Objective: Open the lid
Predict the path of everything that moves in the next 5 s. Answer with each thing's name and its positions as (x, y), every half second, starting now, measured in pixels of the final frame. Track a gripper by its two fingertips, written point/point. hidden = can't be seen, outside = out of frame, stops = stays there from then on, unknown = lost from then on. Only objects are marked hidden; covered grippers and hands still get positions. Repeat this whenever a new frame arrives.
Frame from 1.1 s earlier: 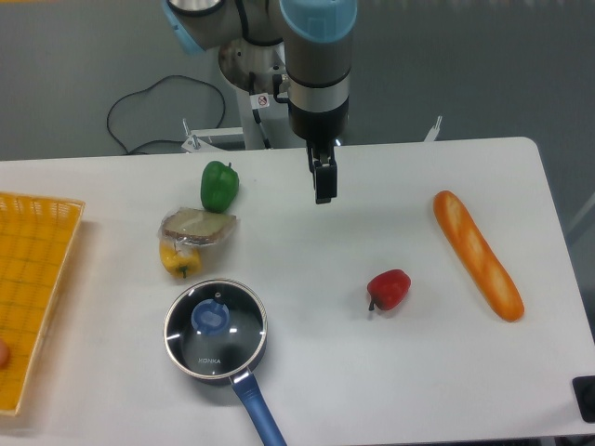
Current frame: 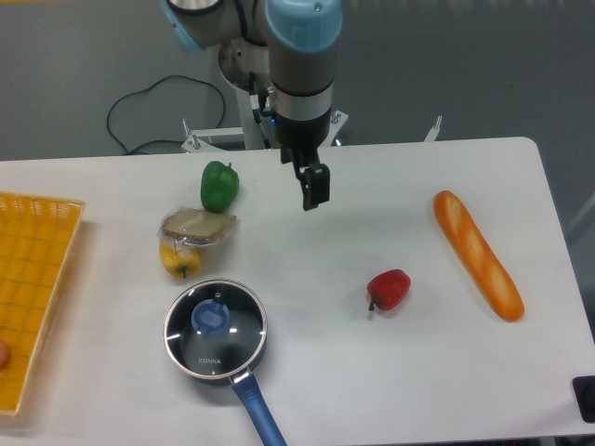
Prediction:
gripper: (313, 206)/(291, 164) (280, 228)/(245, 192) (260, 248)/(216, 221) (252, 265)/(211, 238) (239, 280)/(193, 264) (221, 299)/(171, 281) (229, 314)/(178, 296) (252, 320)/(202, 302) (254, 321)/(204, 303) (250, 326)/(201, 308) (243, 327)/(195, 309)

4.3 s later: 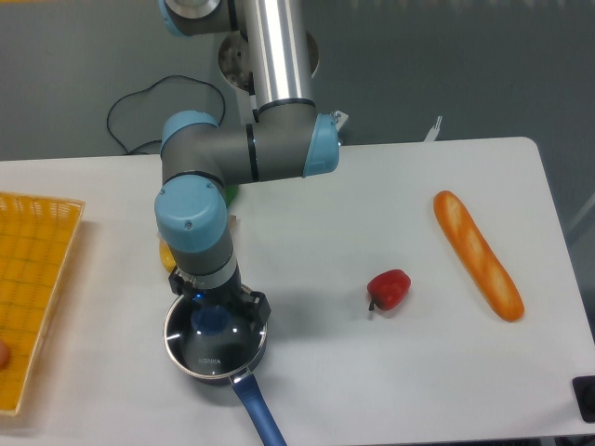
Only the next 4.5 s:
glass pot lid with blue knob: (216, 329) (216, 329) (216, 329) (216, 329) (216, 329) (216, 329) (216, 327) (218, 313) (231, 290) (243, 276)
gripper: (251, 324)/(202, 306) (247, 327)/(198, 308) (243, 328)/(195, 309) (240, 330)/(192, 311) (238, 331)/(193, 313) (227, 331)/(194, 318) (226, 331)/(194, 318) (226, 319)/(197, 300) (230, 296)/(210, 269) (248, 280)/(229, 253)

